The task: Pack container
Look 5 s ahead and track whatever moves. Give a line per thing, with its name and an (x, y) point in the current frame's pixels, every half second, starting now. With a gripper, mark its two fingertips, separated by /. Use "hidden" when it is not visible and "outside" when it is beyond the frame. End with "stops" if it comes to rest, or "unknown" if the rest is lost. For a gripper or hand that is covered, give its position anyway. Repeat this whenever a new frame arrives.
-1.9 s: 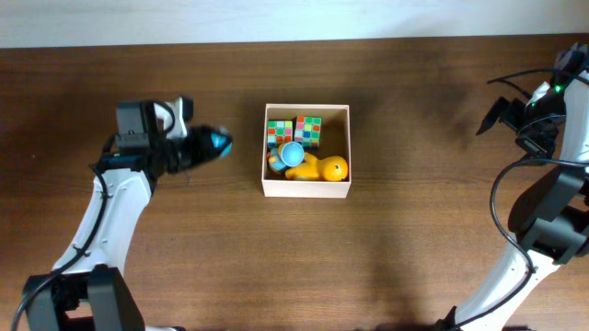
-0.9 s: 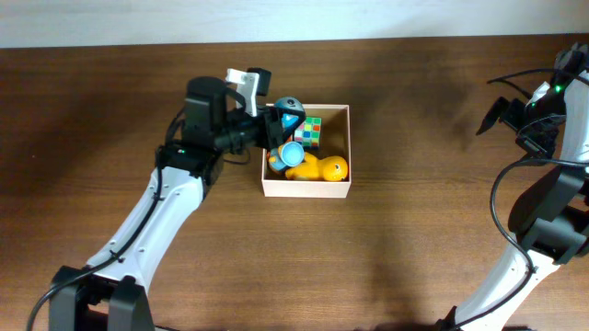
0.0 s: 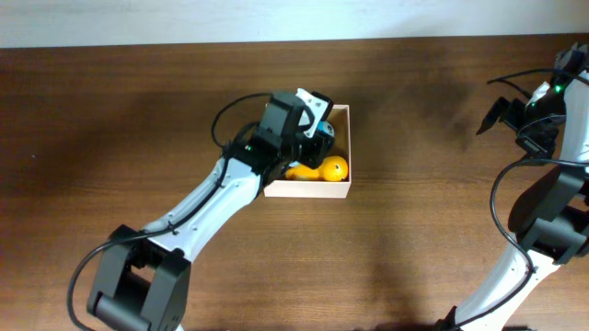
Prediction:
blue ball: (321, 132) (326, 126) (330, 125) hidden hidden (331, 141) stops
robot's left gripper: (317, 133)/(333, 140) (322, 112)/(339, 121) (326, 118)/(342, 126) (326, 115)/(353, 129) (318, 121)/(353, 138) (236, 108)/(283, 121) (155, 168)/(213, 176) (136, 212)/(197, 219) (107, 194)/(173, 189) (123, 195)/(185, 199) (159, 201)/(211, 211)

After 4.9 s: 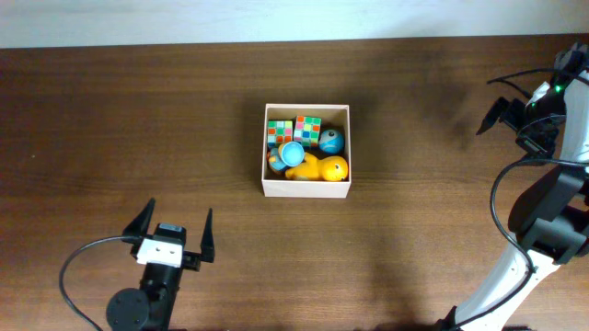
robot's left gripper: (156, 199)/(209, 209) (166, 205)/(215, 215) stops
robot's right gripper: (478, 134)/(514, 162) (478, 134)/(514, 162) (478, 134)/(514, 162) (478, 134)/(514, 162) (473, 133)/(509, 160) (384, 132)/(424, 144) (394, 128)/(443, 138) (413, 148)/(467, 155) (415, 103)/(471, 109) (424, 110)/(481, 113) (406, 153)/(455, 151)

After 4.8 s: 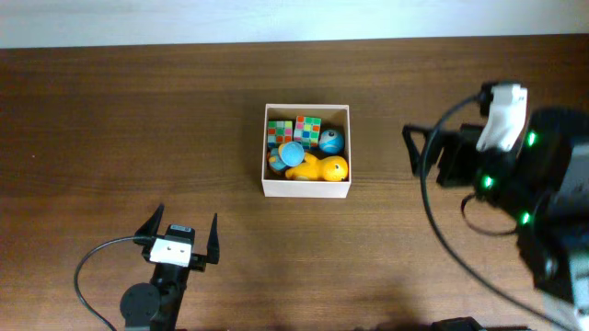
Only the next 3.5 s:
robot's right gripper: (402, 126)/(452, 127) (417, 168)/(467, 165) (410, 197)/(455, 197) (417, 200)/(462, 204) stops

